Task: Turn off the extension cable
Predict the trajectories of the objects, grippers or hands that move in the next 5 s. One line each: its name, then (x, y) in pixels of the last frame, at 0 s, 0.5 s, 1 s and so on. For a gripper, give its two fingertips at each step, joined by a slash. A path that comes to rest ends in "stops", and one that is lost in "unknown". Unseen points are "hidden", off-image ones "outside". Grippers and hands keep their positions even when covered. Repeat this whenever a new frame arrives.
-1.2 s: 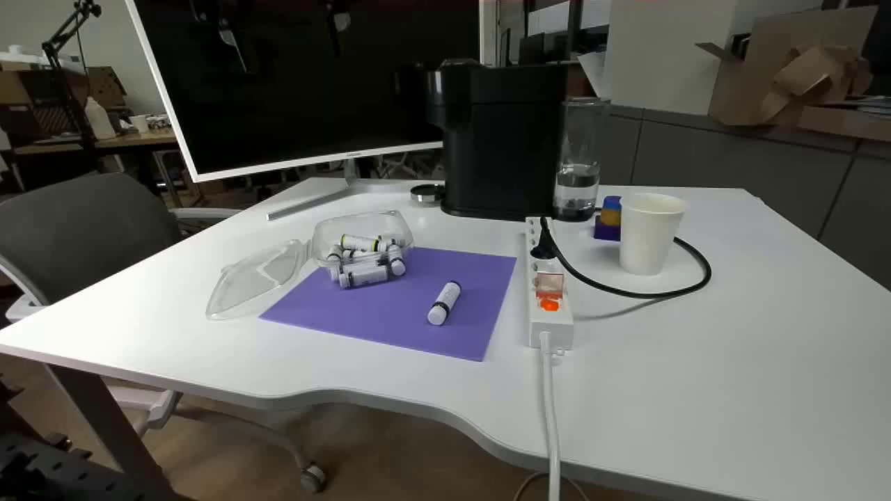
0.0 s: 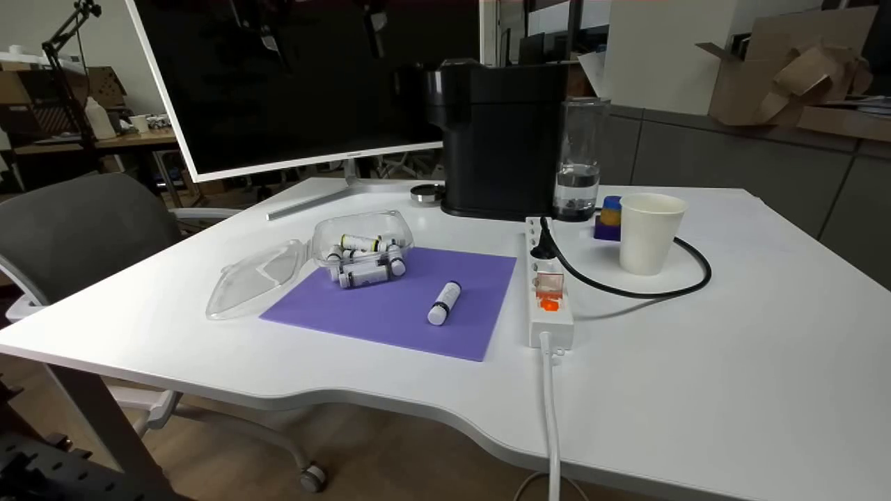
black Robotiq gripper: (290, 72)/(380, 57) (380, 132)/(470, 124) (445, 188)/(530, 184) (510, 239)/(552, 239) (542, 269)/(555, 269) (535, 280)/(544, 280) (531, 287)/(539, 287) (542, 297)/(549, 297) (547, 303)/(554, 303) stops

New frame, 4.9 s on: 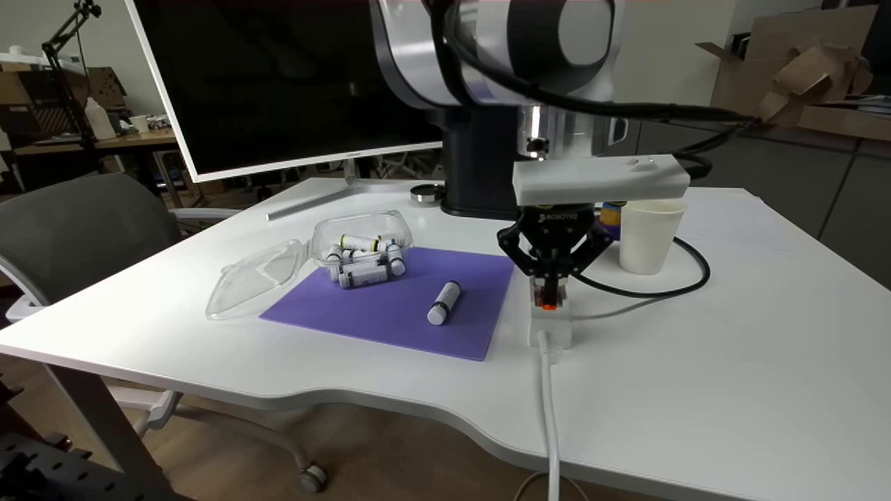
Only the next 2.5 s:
black Robotiq gripper: (544, 306)/(553, 306) (546, 305)/(553, 305) (533, 302)/(542, 302) (497, 246)/(537, 243) (460, 189)/(533, 184) (436, 152)/(530, 145)

